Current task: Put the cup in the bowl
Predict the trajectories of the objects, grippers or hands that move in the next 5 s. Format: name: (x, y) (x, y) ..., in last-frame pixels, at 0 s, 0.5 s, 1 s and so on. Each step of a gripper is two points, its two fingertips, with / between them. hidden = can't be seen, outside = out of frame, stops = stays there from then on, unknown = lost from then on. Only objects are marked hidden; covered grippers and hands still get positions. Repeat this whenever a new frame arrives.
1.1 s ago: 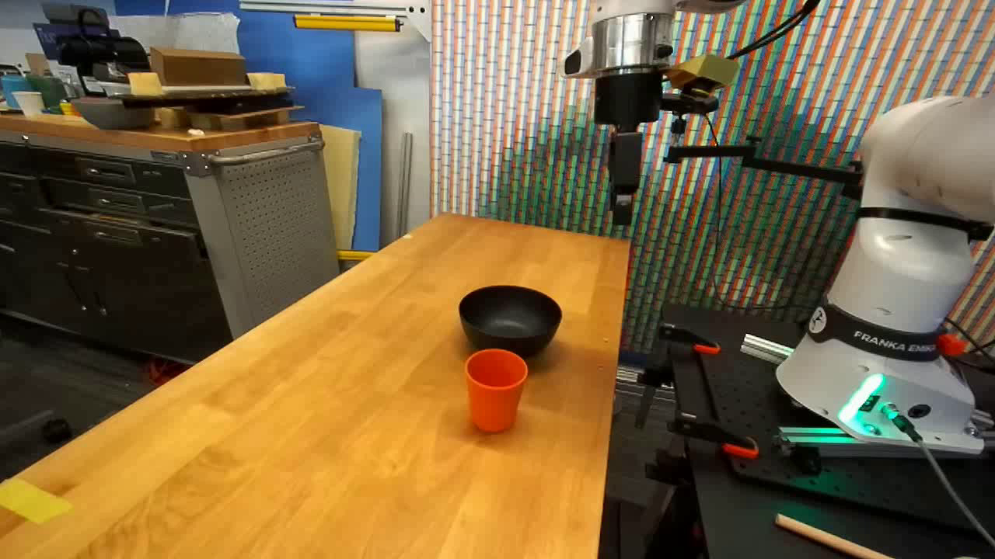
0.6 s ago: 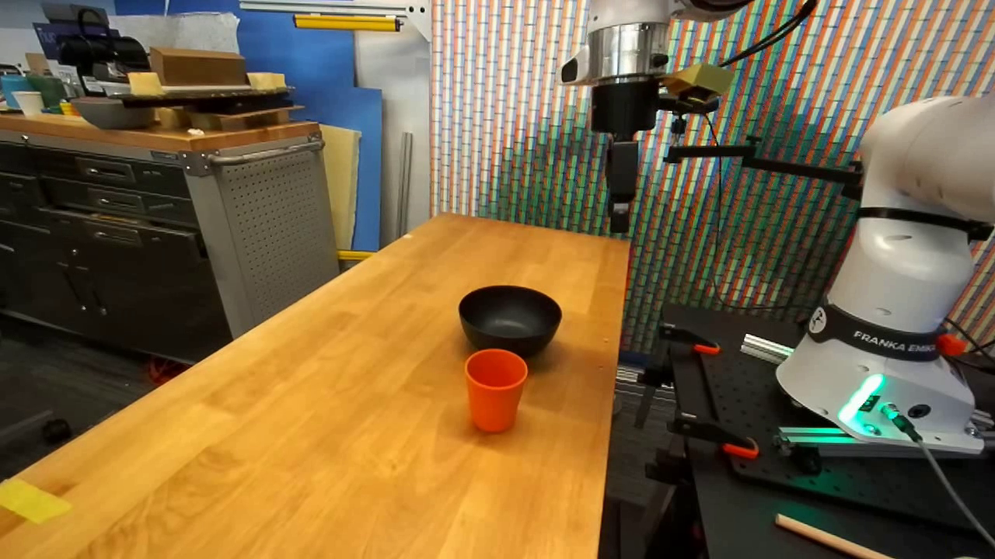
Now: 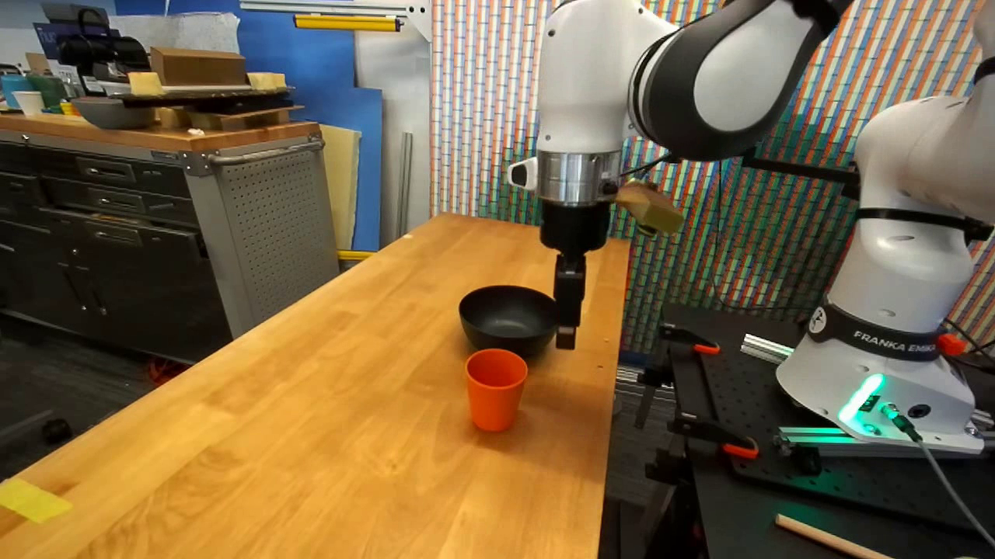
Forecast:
orange cup: (496, 390) (497, 389) (497, 382) (494, 337) (491, 293) (498, 253) (521, 267) (532, 307) (525, 312) (517, 316) (513, 318)
gripper: (567, 309)/(566, 344) (503, 333)/(497, 380) (488, 350)/(480, 400) (489, 366)/(482, 407) (485, 328)/(475, 367) (489, 225)/(467, 252) (525, 258)/(503, 283) (533, 307)/(511, 333) (516, 305)/(490, 336) (494, 246)/(466, 274) (511, 205)/(493, 234)

